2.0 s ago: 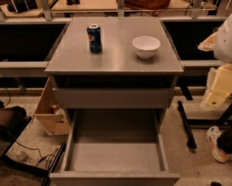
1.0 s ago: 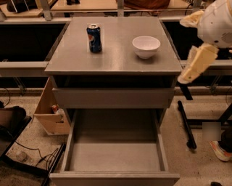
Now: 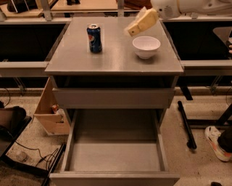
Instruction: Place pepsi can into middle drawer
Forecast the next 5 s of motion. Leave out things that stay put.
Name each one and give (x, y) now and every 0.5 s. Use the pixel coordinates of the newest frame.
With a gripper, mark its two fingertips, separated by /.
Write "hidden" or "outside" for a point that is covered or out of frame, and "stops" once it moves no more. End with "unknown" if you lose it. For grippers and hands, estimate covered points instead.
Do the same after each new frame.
blue pepsi can: (95, 39) (95, 39) (95, 39) (93, 39) (91, 39) (89, 39) (87, 40) (90, 39) (95, 48) (102, 64) (109, 80)
robot gripper with yellow fingers: (127, 33)/(142, 0) (121, 36)/(137, 2) (107, 44)/(122, 7) (96, 44)/(109, 15) (86, 44)/(95, 23) (79, 44)/(86, 28) (80, 41)/(87, 30) (82, 40)/(89, 28) (86, 51)/(93, 37) (92, 67)/(100, 52) (98, 82)/(106, 67)

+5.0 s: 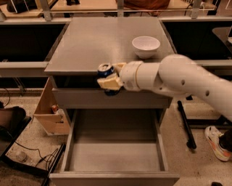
blue pepsi can: (109, 80) (108, 93) (108, 106) (106, 118) (100, 130) (99, 134) (98, 138) (98, 138) (98, 138) (98, 142) (98, 143)
robot gripper with yellow fingers: (98, 82)/(106, 67) (99, 96)/(106, 81) (100, 109)/(106, 95) (98, 122)/(105, 108) (94, 134)/(99, 121) (92, 138)/(98, 125) (92, 142)/(97, 129) (92, 142)/(97, 129) (92, 142)/(97, 129) (92, 148)/(100, 125) (92, 151)/(102, 120)

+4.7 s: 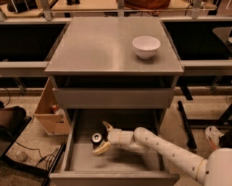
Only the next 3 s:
robot gripper with yellow fingers: (93, 153)/(103, 122) (91, 150)/(101, 119) (82, 157)/(96, 125) (71, 169)/(89, 134) (68, 172)/(90, 138) (72, 169)/(96, 137) (83, 164)/(107, 135)

